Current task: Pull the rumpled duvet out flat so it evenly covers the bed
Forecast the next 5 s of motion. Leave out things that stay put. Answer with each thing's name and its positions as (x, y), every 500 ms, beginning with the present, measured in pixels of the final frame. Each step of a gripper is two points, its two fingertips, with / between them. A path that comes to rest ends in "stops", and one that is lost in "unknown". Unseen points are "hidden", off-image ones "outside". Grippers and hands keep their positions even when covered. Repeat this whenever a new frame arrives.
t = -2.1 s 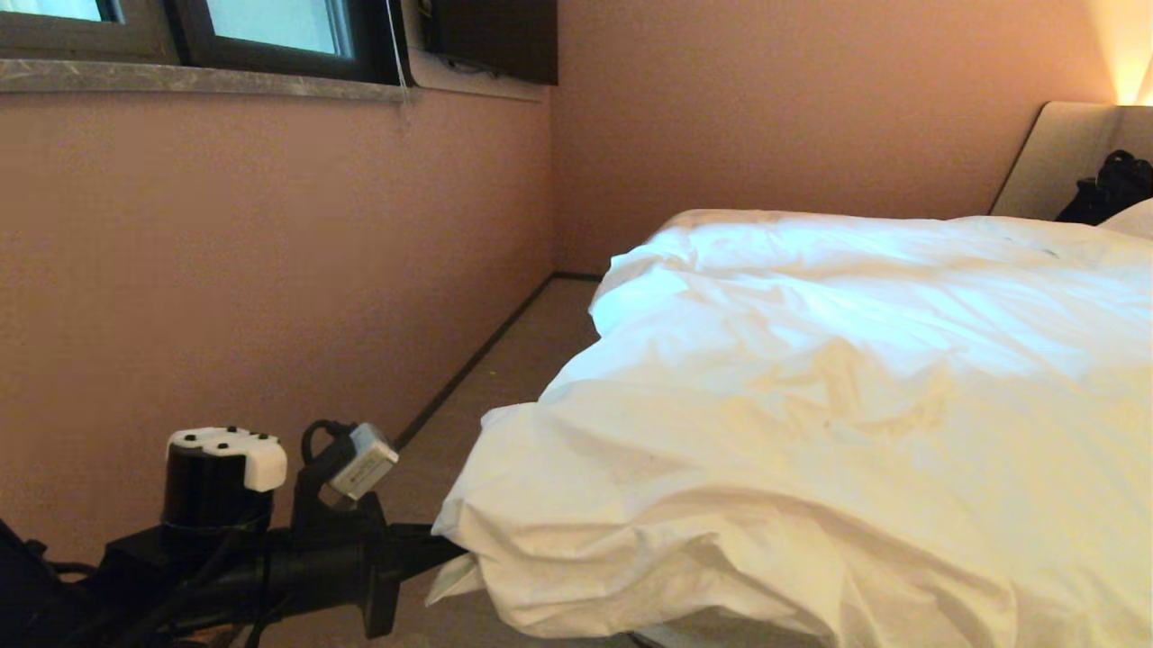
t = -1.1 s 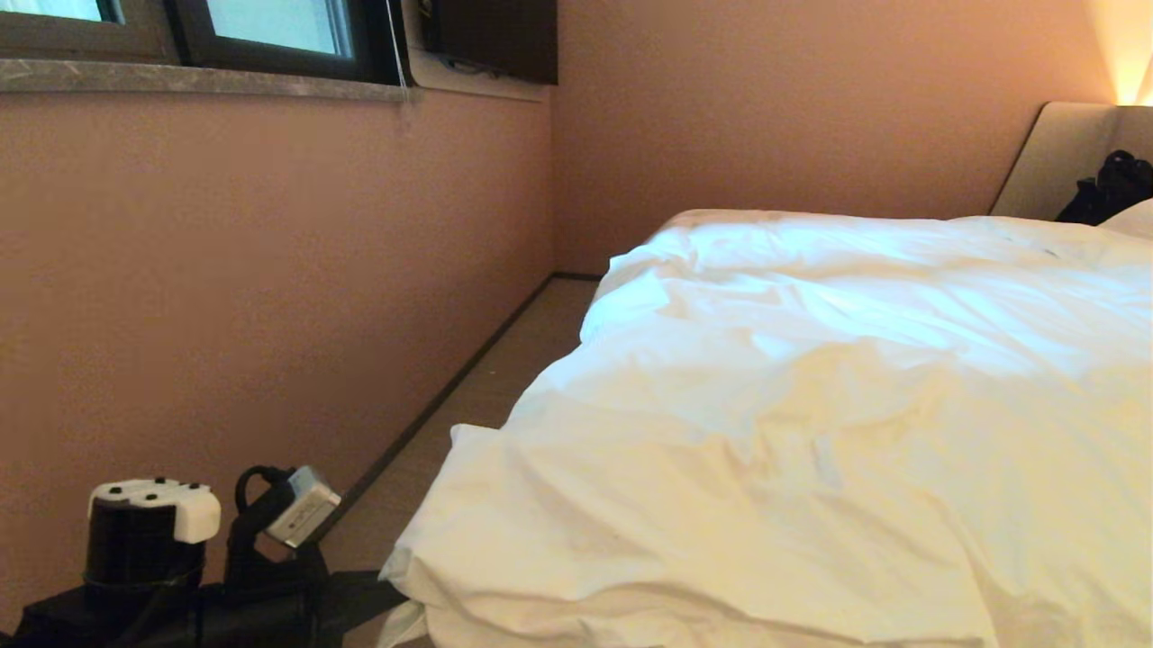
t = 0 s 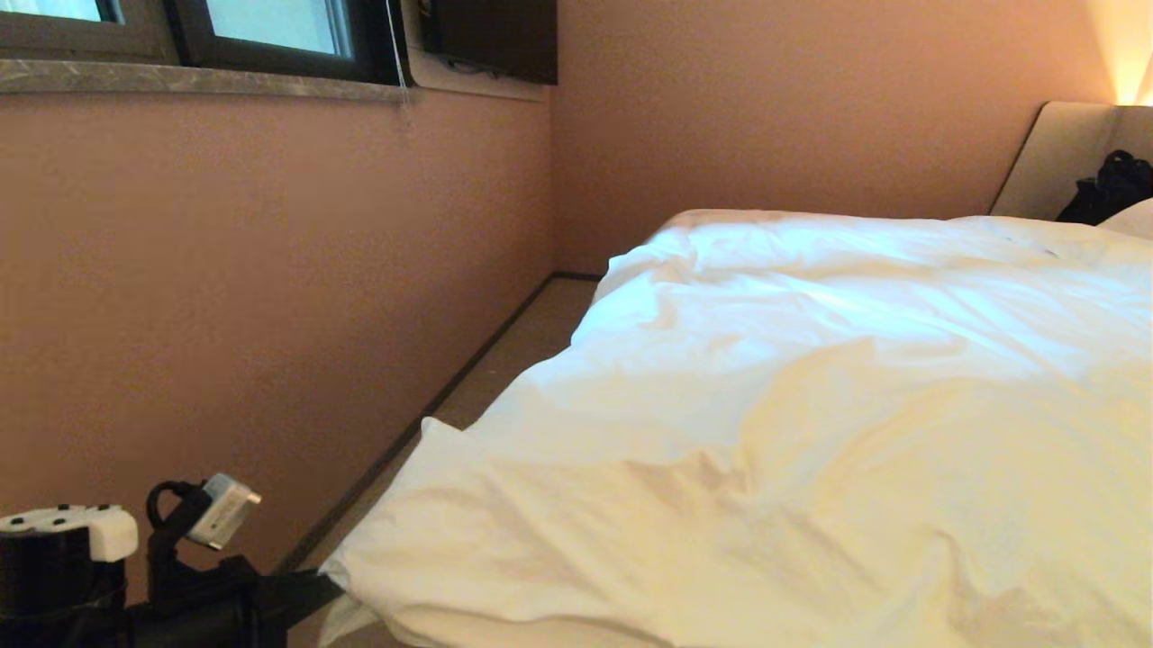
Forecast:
white duvet: (809, 448) (804, 450) (800, 452) (797, 453) (795, 454) (795, 454) (795, 454) (795, 454) (801, 452) (842, 441) (839, 443)
robot's left gripper: (351, 569)/(353, 571) (329, 593)/(331, 594) (314, 615)/(317, 617) (302, 634)/(305, 636) outside outside outside outside outside outside outside

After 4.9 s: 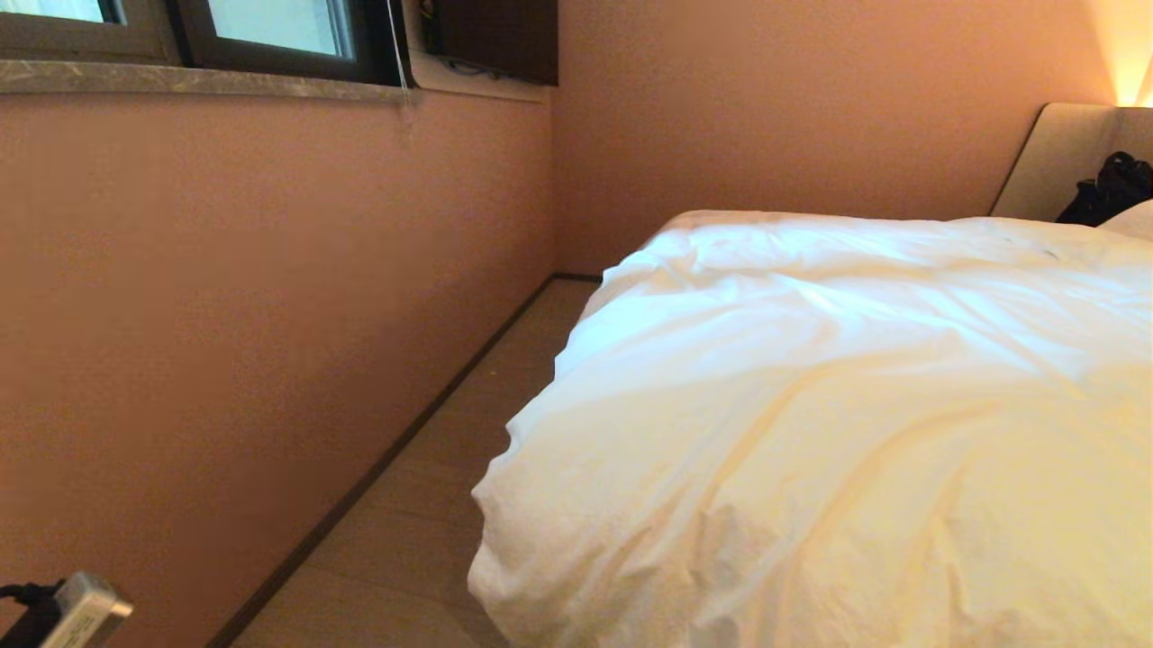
robot's left gripper: outside outside (283, 543)/(308, 543) (347, 401)/(348, 401) (401, 370)/(402, 369) (430, 357)/(431, 357) (447, 351)/(448, 350) (478, 371)/(479, 371) (493, 385)/(495, 385) (502, 393)/(503, 393) (506, 399)/(508, 398)

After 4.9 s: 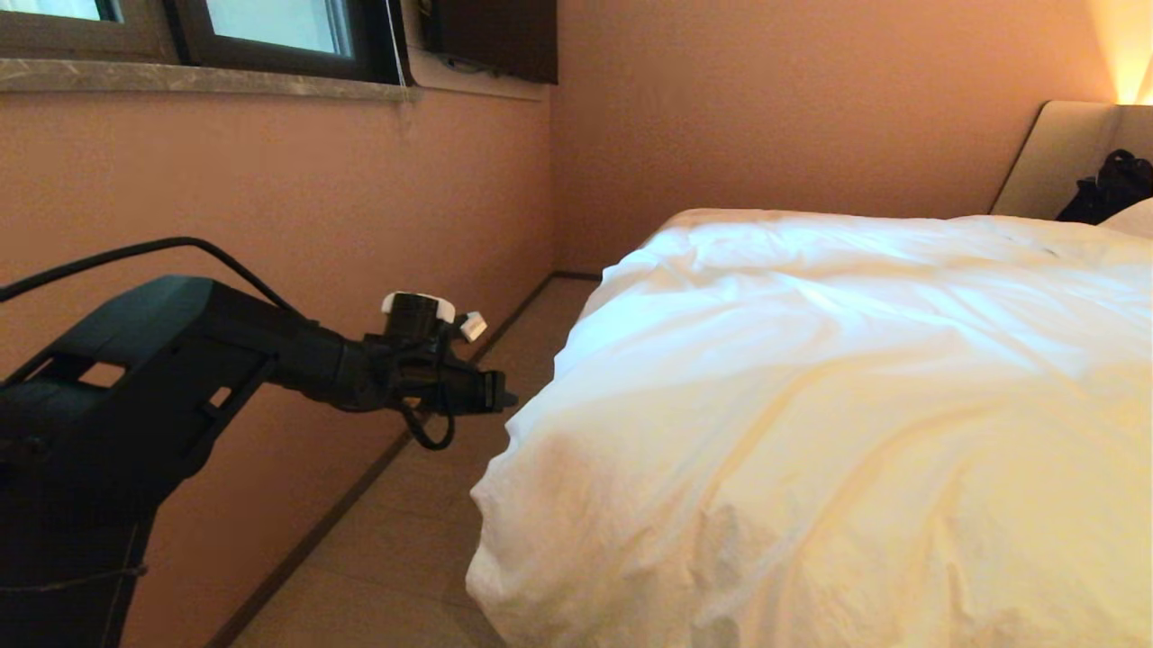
robot's left gripper: (506, 398)/(507, 398) (509, 404)/(511, 403) (504, 415)/(520, 414) (507, 421)/(548, 424) (510, 414)/(560, 419) (521, 425)/(571, 436) (523, 432)/(572, 444) (533, 434)/(563, 443) (548, 436)/(549, 436) (547, 430)/(549, 430) (534, 427)/(535, 428)

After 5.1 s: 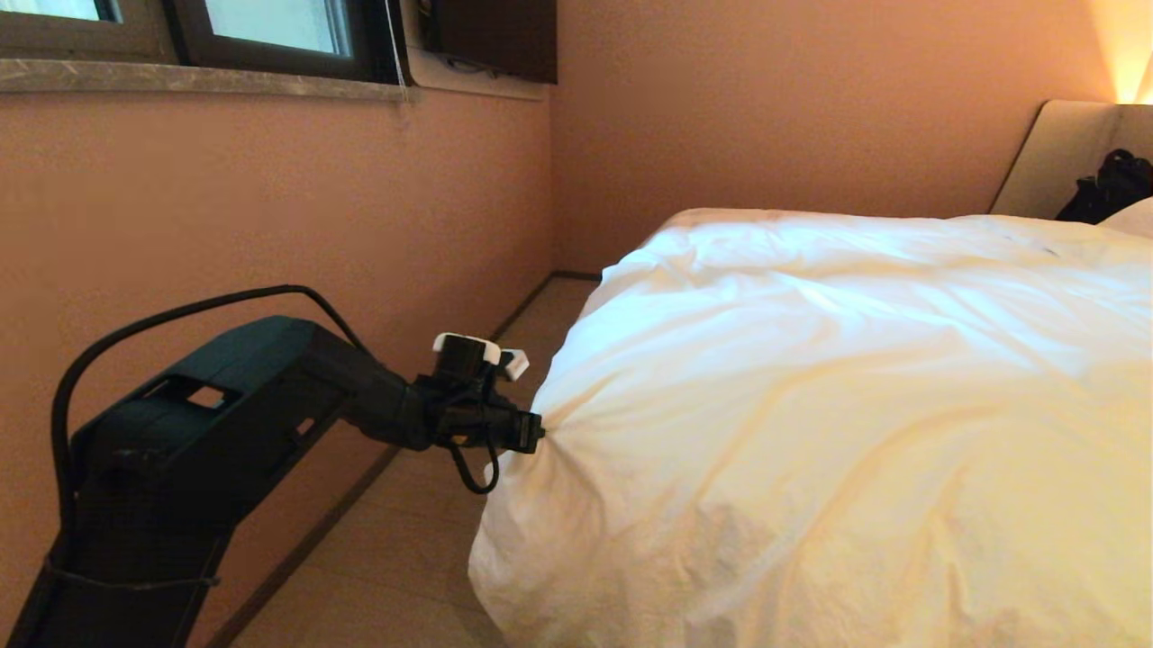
robot's left gripper: (531, 428)/(532, 428) (506, 424)/(507, 424) (489, 426)/(491, 426) (459, 412)/(461, 412) (387, 403)/(389, 403) (326, 447)/(328, 447) (302, 500)/(305, 499) (288, 525)/(290, 524) (291, 533)/(293, 533) (296, 536)/(299, 536) (303, 527)/(306, 526)

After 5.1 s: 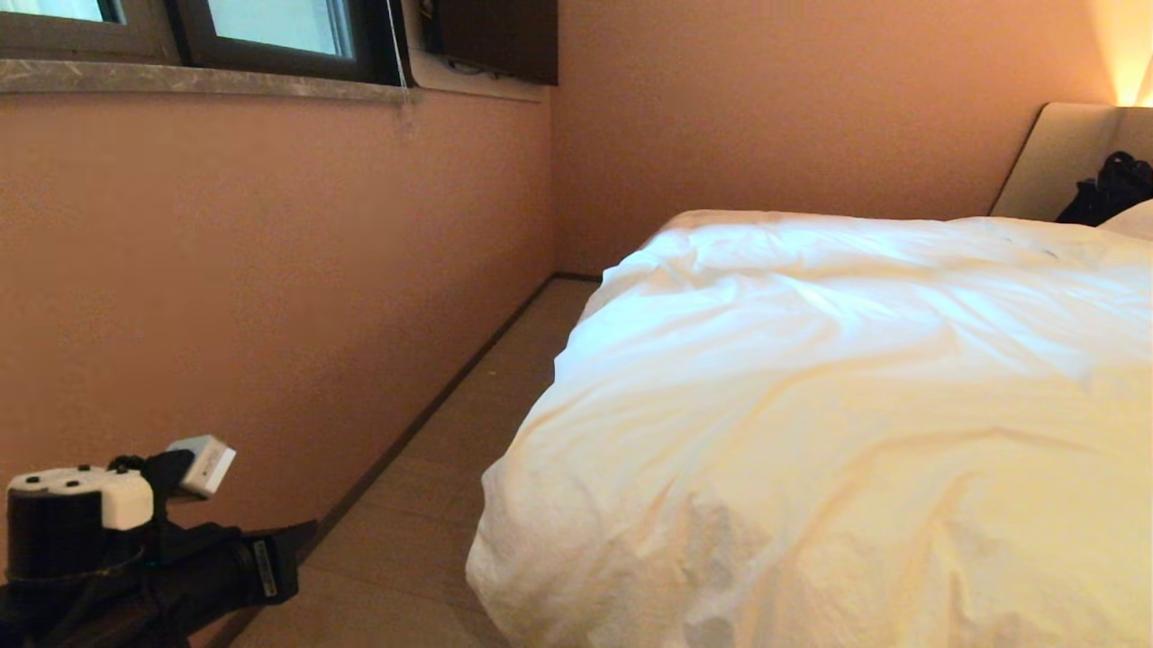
robot's left gripper: (304, 527)/(306, 526) (300, 527)/(303, 527) (295, 531)/(297, 532) (292, 532)/(294, 532) (290, 532)/(292, 532) (287, 531)/(290, 531) (281, 526)/(284, 526) (277, 524)/(280, 525) (279, 530)/(281, 530) (275, 539)/(278, 540) (260, 552)/(262, 553)

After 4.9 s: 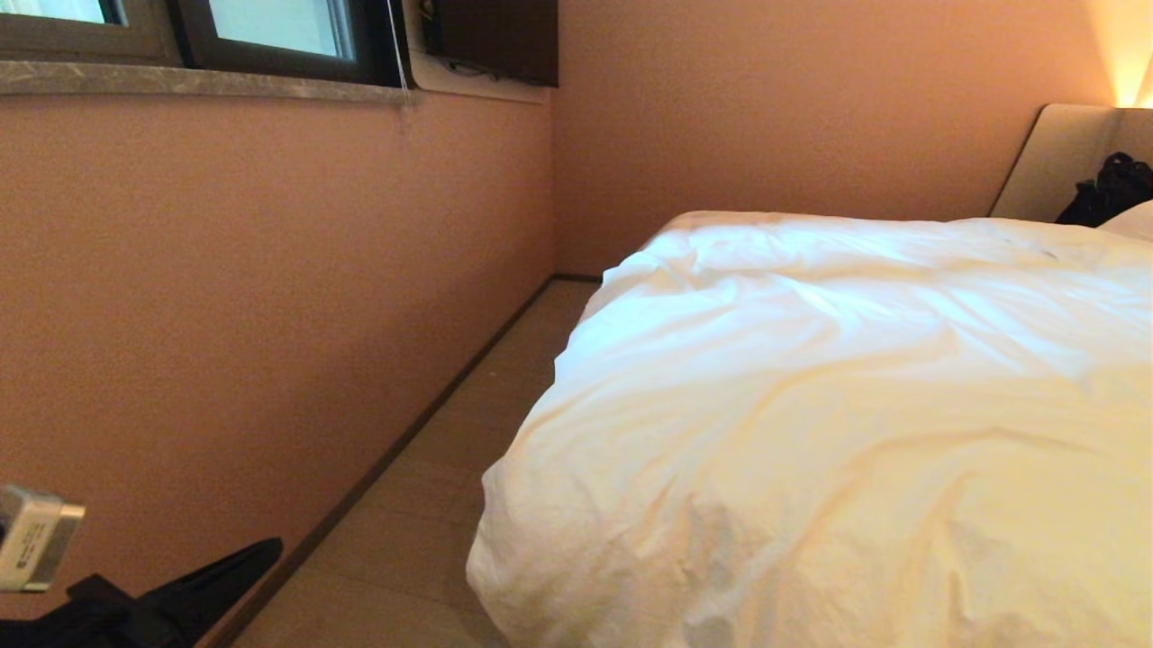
robot's left gripper: (266, 544)/(268, 545) (238, 577)/(240, 578) outside outside outside outside outside outside outside outside outside

